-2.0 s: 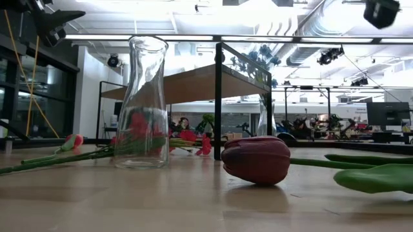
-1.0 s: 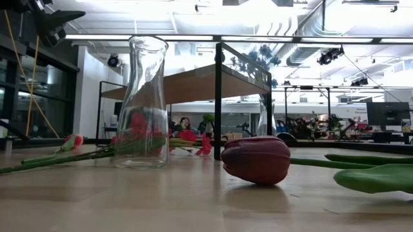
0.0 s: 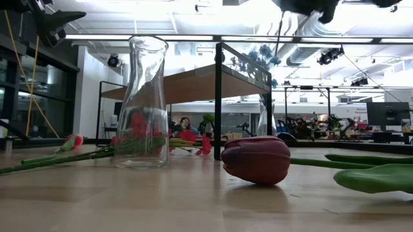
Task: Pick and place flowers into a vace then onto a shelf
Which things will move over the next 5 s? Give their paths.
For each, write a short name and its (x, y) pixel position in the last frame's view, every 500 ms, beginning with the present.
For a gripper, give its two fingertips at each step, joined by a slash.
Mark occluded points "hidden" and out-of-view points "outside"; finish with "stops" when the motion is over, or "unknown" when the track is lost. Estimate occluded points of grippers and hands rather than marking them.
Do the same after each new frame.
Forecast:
purple flower sprig: (283, 12) (278, 24) (272, 34) (267, 42) (266, 43) (260, 50) (259, 51) (258, 52) (258, 56) (263, 61) (264, 60)
robot's right gripper: (282, 7)/(282, 7) (276, 33)/(276, 33) (271, 45)/(271, 45) (268, 55)/(268, 56) (268, 56)/(268, 56) (261, 64)/(261, 64) (264, 64)/(266, 64) (260, 69)/(262, 70) (257, 73)/(263, 73) (265, 65)/(272, 65) (270, 53)/(276, 55)

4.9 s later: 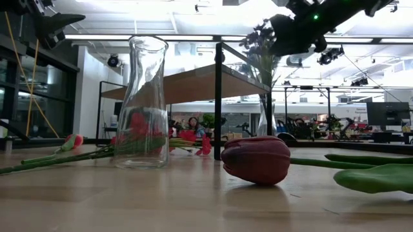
robot's right gripper: (268, 54)/(274, 55) (278, 61)/(283, 62) (283, 70)/(287, 70) (299, 71)/(302, 73) (339, 54)/(339, 66) (378, 24)/(376, 42) outside outside outside outside outside

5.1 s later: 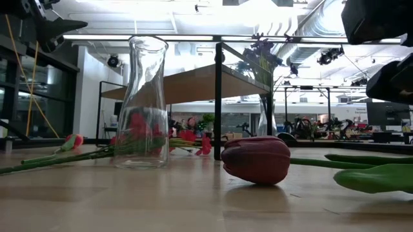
dark red tulip: (329, 165) (329, 165) (329, 165) (329, 165) (329, 164) (336, 82) (339, 6) hidden hidden hidden hidden
robot's left gripper: (90, 18)/outside (90, 18)/outside (90, 18)/outside (90, 18)/outside (90, 18)/outside (90, 18)/outside (90, 18)/outside (89, 24)/outside (89, 24)/outside (90, 24)/outside (93, 28)/outside
robot's right gripper: outside outside outside outside outside (383, 80)/(382, 80) outside outside outside outside outside

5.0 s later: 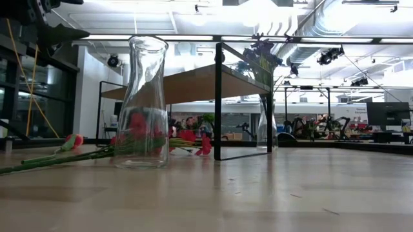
dark red tulip: hidden (326, 5) (332, 6) (334, 10) (323, 13) (309, 23) (301, 36) (296, 41) (294, 43) (291, 44) (289, 46)
robot's right gripper: outside outside outside (340, 6)/(340, 6) (334, 2)/(334, 2) (310, 20)/(310, 20) (301, 31)/(301, 31) (297, 36)/(297, 36) (293, 40)/(293, 40) (291, 41)/(291, 41) (289, 44)/(289, 44)

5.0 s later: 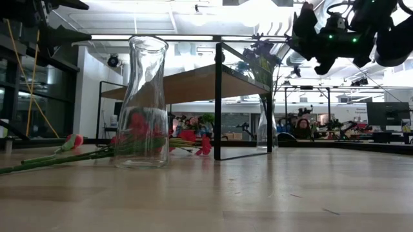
purple flower sprig: (264, 66) (262, 69) (261, 70) (260, 67) (260, 66) (259, 67) (258, 67) (257, 69) stops
dark red tulip: (289, 46) (286, 52) (284, 56) (285, 51) (286, 47) (284, 51) (281, 56) (279, 61) (276, 62) (274, 61) (276, 64)
robot's right gripper: (289, 44)/(289, 44) (285, 45)/(285, 45) (281, 51)/(281, 51) (283, 44)/(283, 44) (287, 38)/(287, 38) (284, 46)/(284, 46) (280, 52)/(280, 52) (277, 58)/(277, 59) (273, 64)/(275, 66) (270, 63)/(272, 67) (270, 62)/(271, 69)

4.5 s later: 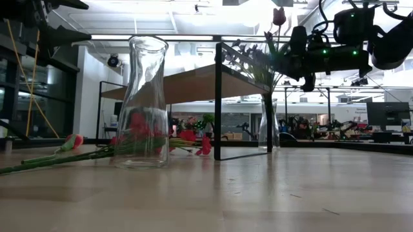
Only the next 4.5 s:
dark red tulip: (274, 61) (276, 64) (278, 66) (280, 68) (279, 71) stops
robot's right gripper: (270, 63)/(272, 67) (270, 62)/(271, 69) (272, 62)/(273, 70) (275, 62)/(276, 71) (277, 55)/(276, 64) (277, 53)/(276, 63) (279, 55)/(279, 64) (281, 49)/(279, 66) (285, 41)/(281, 58) (295, 35)/(288, 53)

